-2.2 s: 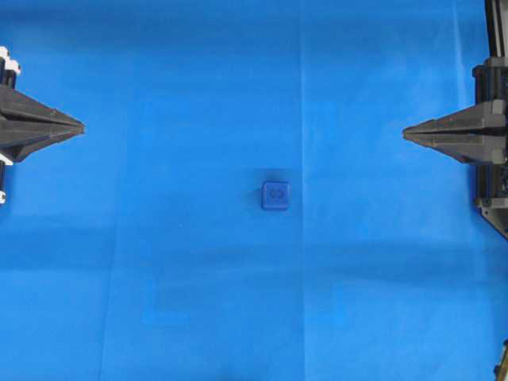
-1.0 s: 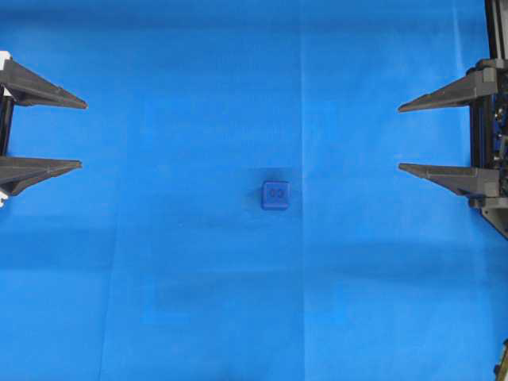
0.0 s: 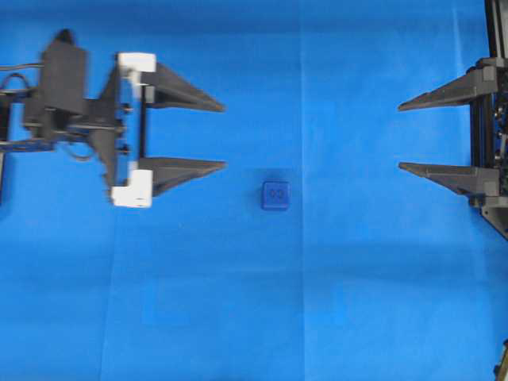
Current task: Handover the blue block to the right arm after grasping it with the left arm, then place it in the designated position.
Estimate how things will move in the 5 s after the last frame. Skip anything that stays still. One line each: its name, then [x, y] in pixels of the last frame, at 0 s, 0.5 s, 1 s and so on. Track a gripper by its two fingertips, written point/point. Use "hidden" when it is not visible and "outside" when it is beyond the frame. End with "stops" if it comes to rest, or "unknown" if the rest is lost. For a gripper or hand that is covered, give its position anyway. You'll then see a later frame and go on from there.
robot's left gripper: [228, 100]/[227, 171] [309, 102]/[311, 174] [309, 110]/[312, 179] [300, 131]/[302, 197] [301, 133]/[303, 199] [301, 133]/[303, 199] [301, 133]/[303, 199] [299, 134]/[301, 200] [286, 155]/[288, 214] [279, 172]/[283, 224] [280, 179]/[283, 229]

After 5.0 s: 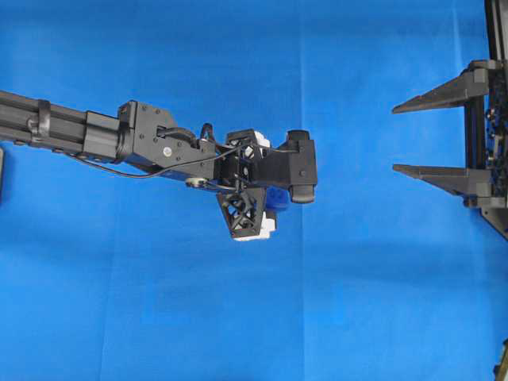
blue block: [275, 196] [275, 196] [276, 201] [274, 196] [273, 185] [277, 172] [280, 165] [280, 165] [276, 161] [269, 155] [239, 149]
robot's left gripper: [280, 179]/[283, 229] [283, 187]/[286, 223] [285, 198]/[286, 224] [282, 193]/[284, 220] [277, 177]/[279, 208] [290, 162]/[291, 197] [293, 156]/[294, 192] [293, 156]/[294, 192] [297, 154]/[297, 191] [280, 143]/[279, 182] [246, 135]/[243, 175]

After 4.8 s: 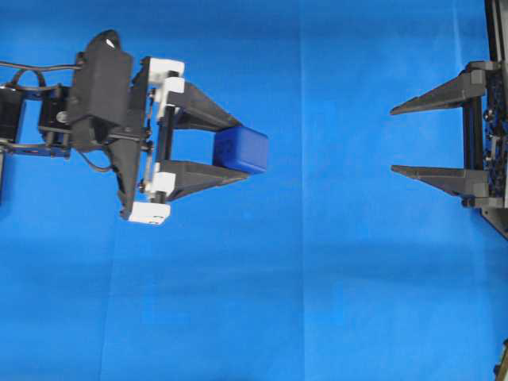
robot's right gripper: [398, 176]/[392, 106] [397, 176]/[392, 106] [398, 178]/[395, 102] [398, 181]/[407, 119] [396, 186]/[407, 141] [396, 185]/[407, 141] [396, 186]/[407, 142] [396, 186]/[407, 142] [369, 186]/[373, 143] [295, 186]/[285, 141] [235, 188]/[214, 145]

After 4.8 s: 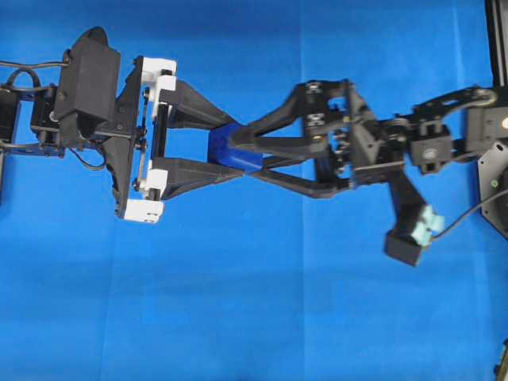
blue block: [235, 147] [235, 146] [235, 141] [235, 138] [235, 136] [242, 132] [278, 121] [303, 116] [316, 123] [324, 127] [327, 126]
robot's left gripper: [246, 132]/[244, 172] [245, 131]/[243, 171] [244, 130]/[243, 169] [244, 129]/[242, 168] [245, 118]/[242, 179] [246, 111]/[242, 188] [221, 110]/[214, 187] [210, 108]/[202, 186] stops
robot's right gripper: [251, 188]/[232, 145] [234, 187]/[213, 144] [230, 174]/[217, 147] [229, 166]/[217, 142] [229, 165]/[217, 141] [230, 162]/[218, 137] [274, 152]/[267, 127] [300, 147]/[295, 122] [305, 154]/[300, 117] [313, 152]/[310, 111] [316, 148]/[314, 108]

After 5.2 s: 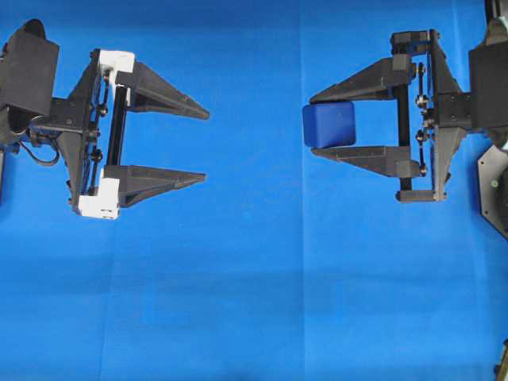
blue block: [329, 125] [329, 125] [329, 124] [337, 129] [347, 136] [355, 143] [355, 143] [333, 157] [300, 180] [282, 200] [277, 207]
robot's right gripper: [316, 147]/[315, 108] [316, 147]/[315, 108] [316, 146]/[315, 107] [317, 147]/[317, 109] [333, 162]/[336, 128] [336, 162]/[340, 129] [336, 162]/[340, 129] [321, 173]/[324, 141] [285, 201]/[287, 173] [270, 220]/[271, 195] [266, 226]/[267, 203]

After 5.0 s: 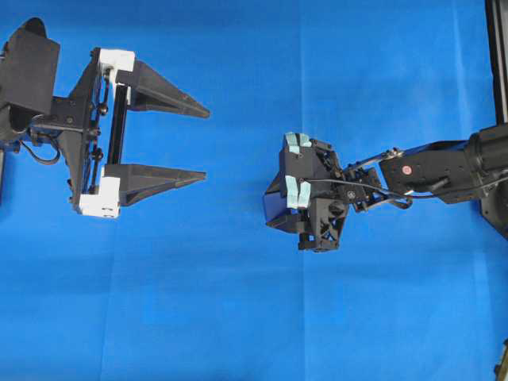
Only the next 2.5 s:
blue block: [277, 207] [280, 205] [284, 203] stops
robot's right gripper: [266, 226]/[267, 203] [266, 225]/[267, 201] [263, 229]/[268, 185] [264, 226]/[268, 183] [281, 198]/[288, 150] [320, 167]/[330, 114]

